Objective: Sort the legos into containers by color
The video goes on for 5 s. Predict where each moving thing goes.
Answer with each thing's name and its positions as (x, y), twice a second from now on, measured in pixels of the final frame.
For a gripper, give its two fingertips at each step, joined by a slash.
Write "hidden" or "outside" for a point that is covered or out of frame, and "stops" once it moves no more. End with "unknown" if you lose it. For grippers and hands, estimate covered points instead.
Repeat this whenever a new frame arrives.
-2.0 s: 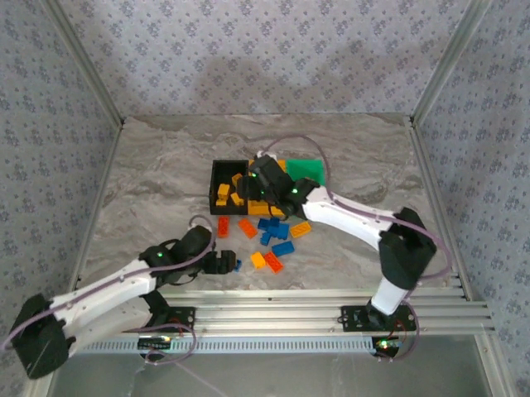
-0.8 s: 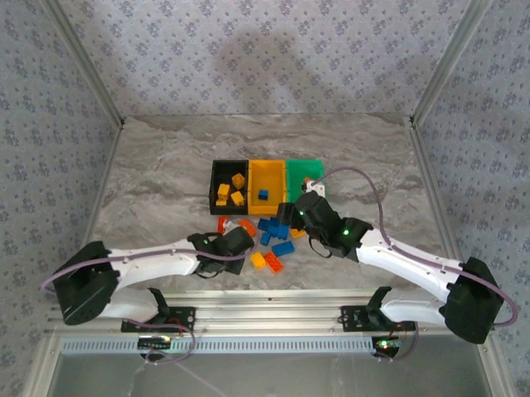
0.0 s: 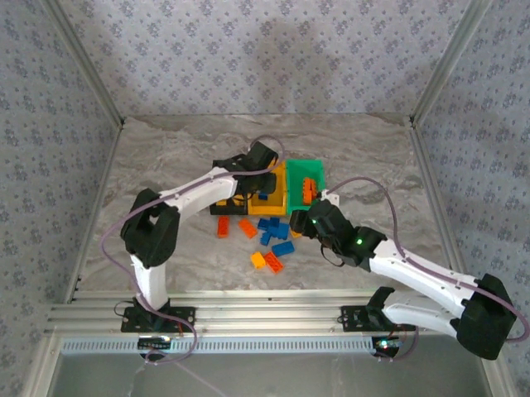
long orange lego brick: (273, 262) (273, 262) hidden hidden (273, 251) hidden hidden hidden hidden (299, 181) (299, 181)
long orange lego brick: (223, 227) (223, 227) (223, 227) (223, 227) (223, 227) (223, 227) (223, 227) (223, 227) hidden hidden (283, 182)
robot's left gripper: (259, 182)/(270, 183) (254, 181)/(283, 183) (205, 225)/(234, 225) (194, 230)/(224, 228) (191, 231)/(221, 228) (188, 236)/(217, 230) (186, 239)/(214, 232) (201, 235)/(226, 233) (214, 228)/(228, 228) (223, 230)/(232, 231) (277, 189)/(285, 190)
robot's right gripper: (296, 215)/(315, 219) (289, 226)/(308, 228) (266, 266)/(284, 259) (270, 270)/(283, 263) (273, 265)/(279, 262) (298, 198)/(305, 199) (286, 180)/(302, 182) (276, 180)/(295, 181) (283, 187)/(303, 188) (298, 202)/(318, 204) (316, 214)/(335, 219)

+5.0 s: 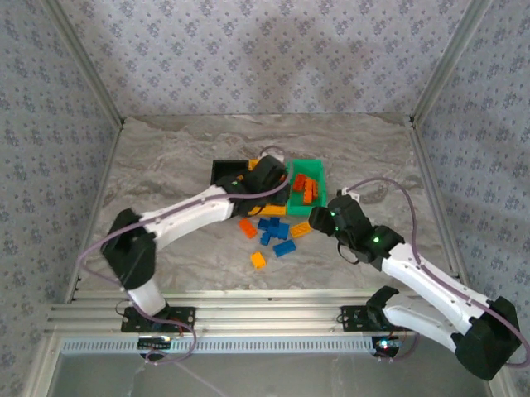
long orange lego brick: (283, 182) hidden (301, 197) (301, 197) (301, 197) (301, 197) (301, 197) hidden hidden hidden hidden
small blue lego brick: (266, 239) (266, 239) (266, 239) (266, 239) hidden hidden hidden hidden hidden hidden (276, 190)
robot's left gripper: (276, 189)/(284, 190) (296, 178)/(308, 180) (279, 177)/(308, 180) (211, 221)/(240, 221) (182, 242)/(211, 237) (179, 244)/(208, 239) (178, 244)/(207, 240) (182, 244)/(211, 240) (190, 246)/(219, 243) (226, 250)/(252, 255) (243, 257)/(265, 265)
robot's right gripper: (315, 214)/(334, 219) (319, 220)/(338, 225) (313, 223)/(332, 228) (270, 235)/(287, 235) (258, 234)/(270, 236) (263, 237)/(270, 238) (261, 211)/(266, 211) (264, 188)/(269, 188) (256, 184)/(272, 185) (272, 192)/(291, 195) (290, 201)/(310, 204)

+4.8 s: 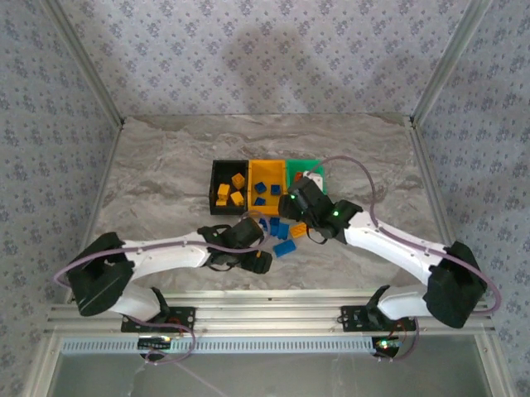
small yellow lego brick: (258, 261) hidden hidden hidden (229, 190) stops
long blue lego brick: (284, 248) (284, 248) (284, 248) (284, 248) (284, 248) (284, 248) (284, 248) hidden hidden hidden (262, 188)
robot's left gripper: (241, 255)/(265, 263) (245, 257)/(258, 262) (234, 237)/(246, 239) (221, 184)/(234, 182) (222, 177)/(245, 173) (218, 187)/(245, 184) (203, 219)/(229, 214) (200, 228)/(226, 222) (197, 239)/(223, 233) (194, 245)/(219, 237) (195, 246)/(220, 239)
robot's right gripper: (285, 203)/(305, 206) (296, 201)/(315, 205) (299, 205)/(318, 209) (303, 209)/(322, 214) (300, 223)/(320, 228) (278, 243)/(302, 244) (276, 243)/(298, 247) (296, 250)/(307, 252) (283, 230)/(291, 230) (264, 183)/(272, 184) (261, 178)/(280, 180)

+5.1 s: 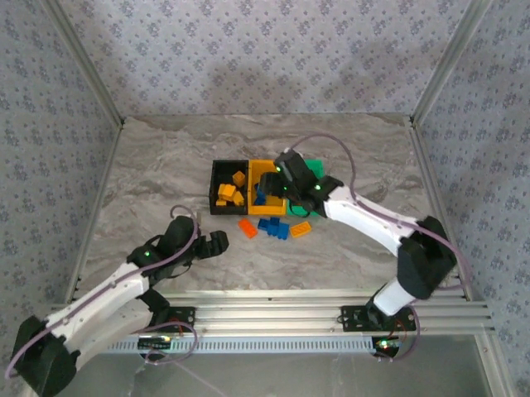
long yellow lego brick: (301, 229) (301, 229) hidden hidden hidden hidden (309, 237) hidden hidden hidden (228, 179)
robot's left gripper: (198, 245)/(224, 239) (228, 228)/(254, 226) (219, 236)/(246, 232) (211, 240)/(237, 235) (206, 243)/(232, 238) (204, 243)/(229, 238) (200, 244)/(226, 238) (192, 246)/(218, 239) (190, 248)/(216, 240) (191, 247)/(217, 240) (196, 244)/(222, 237)
robot's right gripper: (265, 182)/(285, 185) (296, 212)/(316, 216) (300, 227)/(320, 233) (296, 225)/(315, 234) (312, 239)/(329, 247) (306, 233)/(325, 238) (304, 231)/(312, 231) (236, 185)/(245, 184) (225, 174)/(240, 172) (229, 174)/(249, 172) (278, 229)/(299, 229)

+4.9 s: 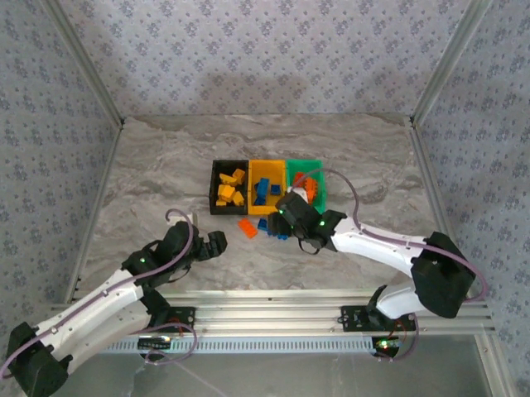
medium blue lego brick: (283, 232) (284, 232) (284, 232) (296, 242) hidden hidden (270, 198) stops
long orange lego brick: (248, 227) (248, 227) (248, 227) (248, 227) (248, 227) (248, 227) (248, 227) (248, 227) (243, 233) (230, 246) hidden
robot's left gripper: (195, 244)/(221, 238) (198, 244)/(224, 237) (197, 246)/(223, 239) (197, 248)/(223, 241) (197, 247)/(223, 240) (197, 247)/(223, 241) (204, 239)/(231, 234) (226, 222)/(247, 220) (234, 226)/(248, 225) (213, 241)/(239, 239) (214, 248)/(235, 248)
robot's right gripper: (273, 220)/(294, 220) (278, 225)/(297, 227) (282, 225)/(296, 228) (289, 235)/(309, 238) (293, 236)/(301, 237) (265, 185)/(274, 185) (258, 176)/(276, 177) (279, 186)/(299, 188) (297, 194)/(318, 197) (302, 198)/(322, 202) (306, 200)/(326, 204)

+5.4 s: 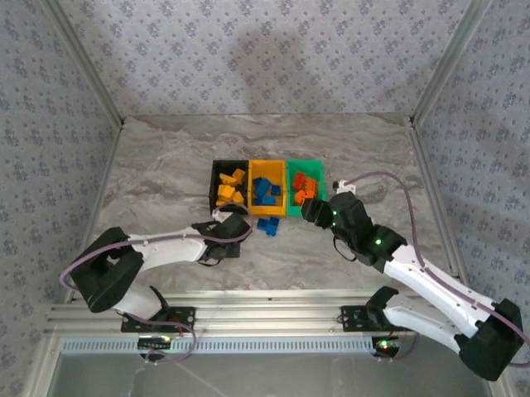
robot's left gripper: (221, 245)/(232, 245) (242, 228)/(250, 228) (294, 177)/(302, 178) (297, 169)/(318, 169) (249, 189)/(277, 189) (196, 241)/(222, 237) (190, 244)/(217, 239) (190, 246)/(217, 241) (189, 246)/(217, 241) (187, 247)/(214, 241) (185, 248)/(213, 241)
robot's right gripper: (307, 202)/(327, 206) (318, 211)/(337, 216) (325, 217)/(344, 224) (322, 218)/(342, 225) (295, 226)/(316, 229) (266, 223)/(287, 224) (268, 225)/(280, 226) (271, 224)/(279, 225) (267, 192)/(274, 193) (267, 226)/(274, 226) (268, 244)/(285, 242)

